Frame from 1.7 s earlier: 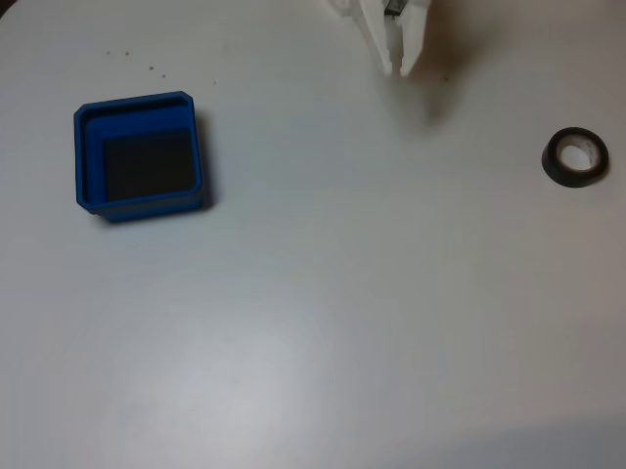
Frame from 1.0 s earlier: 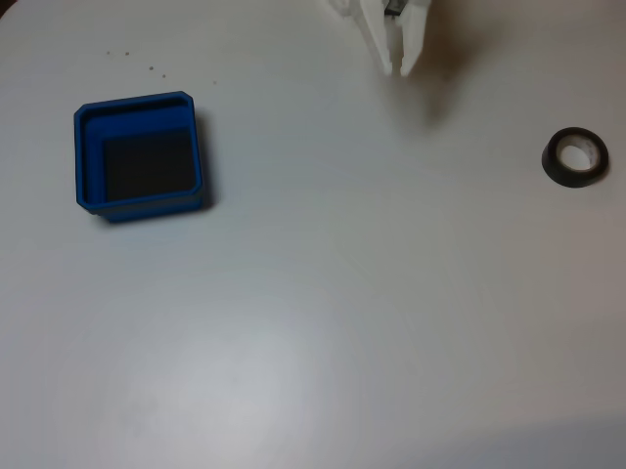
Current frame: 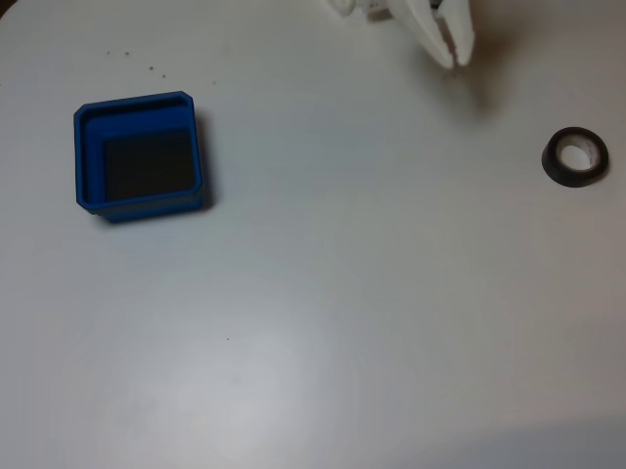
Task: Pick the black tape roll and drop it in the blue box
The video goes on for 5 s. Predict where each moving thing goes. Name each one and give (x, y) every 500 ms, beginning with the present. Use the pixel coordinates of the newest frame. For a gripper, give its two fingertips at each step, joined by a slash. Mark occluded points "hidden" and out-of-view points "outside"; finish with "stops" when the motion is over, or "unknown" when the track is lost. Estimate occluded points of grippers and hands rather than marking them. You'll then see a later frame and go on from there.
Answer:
white robot gripper: (450, 67)/(463, 64) (493, 51)/(505, 45) (527, 42)/(536, 35) (520, 69)/(529, 61) (518, 93)/(526, 85) (536, 108)/(546, 100) (556, 122)/(567, 111) (555, 139)/(569, 129) (537, 155)/(550, 143) (536, 157)/(555, 141) (544, 157)/(571, 141)

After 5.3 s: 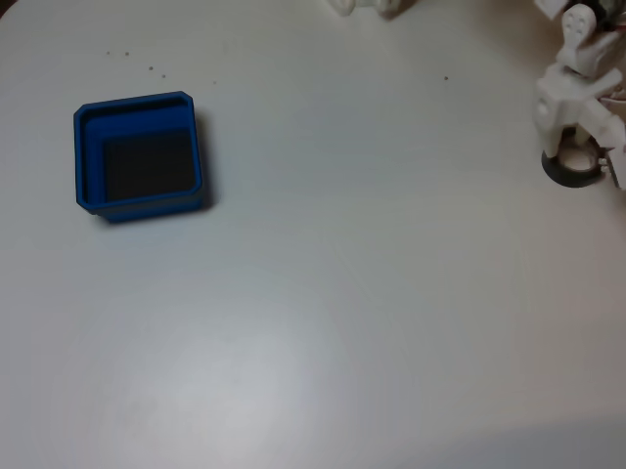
black tape roll: (575, 157) (575, 157) (575, 157) (575, 157) (575, 157) (570, 153) (567, 152) (553, 150) (541, 150) stops
white robot gripper: (551, 156)/(579, 144) (550, 157)/(578, 144) (545, 161)/(574, 145) (541, 162)/(571, 148) (535, 166)/(566, 152) (530, 168)/(563, 153) (530, 168)/(556, 154) (522, 160)/(541, 149) (513, 153)/(531, 145) (513, 155)/(532, 148) (511, 159)/(534, 150)

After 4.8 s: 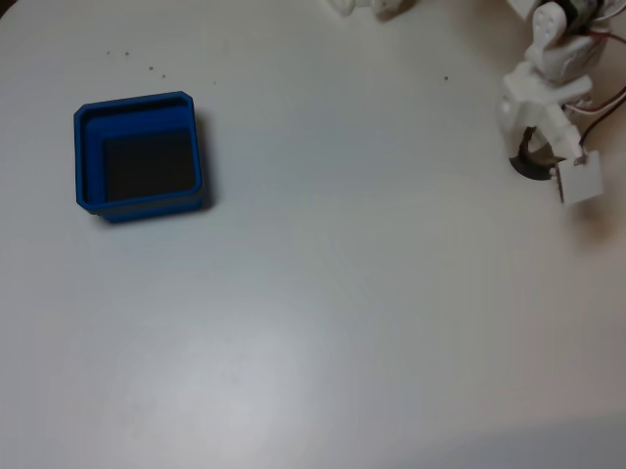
black tape roll: (541, 150) (541, 150) (541, 150) (541, 150) (541, 150) (541, 150) (541, 150) (538, 149) (534, 146) (530, 144) (487, 144)
white robot gripper: (513, 156)/(533, 149) (509, 161)/(535, 150) (510, 163)/(540, 150) (514, 160)/(543, 149) (507, 162)/(537, 150) (507, 163)/(535, 151) (507, 163)/(527, 152) (504, 161)/(522, 151) (500, 159)/(518, 149) (496, 156)/(514, 147) (448, 149)/(468, 143)

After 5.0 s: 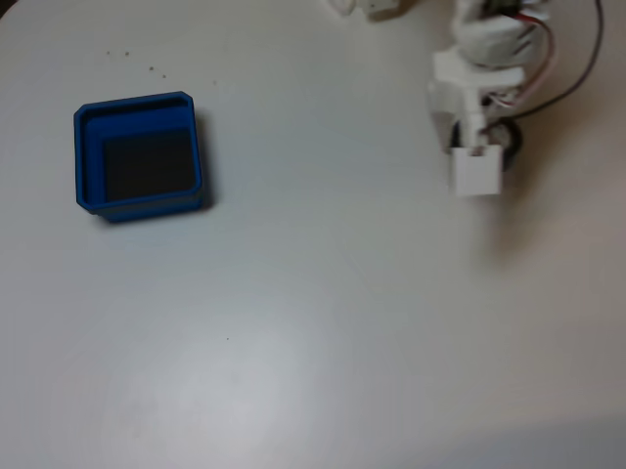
black tape roll: (487, 144) (326, 130) (204, 127) (173, 133) (152, 138) (143, 141) (140, 143) (138, 145) (138, 147) (142, 151) (146, 154)
white robot gripper: (448, 149)/(468, 143) (293, 126)/(310, 127) (175, 117)/(190, 125) (145, 121)/(159, 129) (127, 124)/(140, 131) (120, 126)/(132, 135) (116, 127)/(129, 136) (115, 128)/(127, 137) (116, 131)/(128, 139) (122, 134)/(133, 143) (126, 138)/(136, 147)

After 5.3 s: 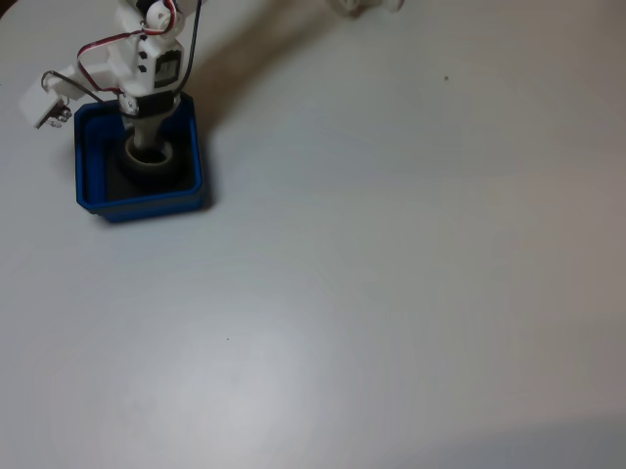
black tape roll: (150, 156) (152, 159) (153, 161) (155, 164) (156, 168) stops
white robot gripper: (130, 141)/(140, 149) (133, 143)/(143, 152) (134, 145)/(144, 154) (136, 149)/(147, 159) (137, 153)/(151, 163) (128, 145)/(141, 155) (109, 127)/(120, 136) (155, 149)/(168, 157) (250, 175)/(266, 179) (355, 195)/(372, 197) (421, 196)/(439, 196)

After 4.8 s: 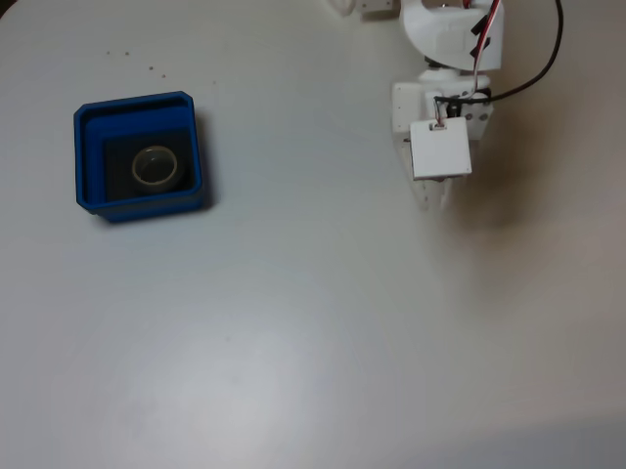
white robot gripper: (425, 209)/(442, 209) (413, 169)/(432, 169) (406, 122)/(424, 122) (397, 78)/(414, 79) (389, 65)/(406, 66) (386, 77)/(401, 76) (387, 92)/(400, 90) (391, 97)/(405, 95) (394, 93)/(409, 92) (397, 88)/(412, 87) (401, 76)/(417, 75)

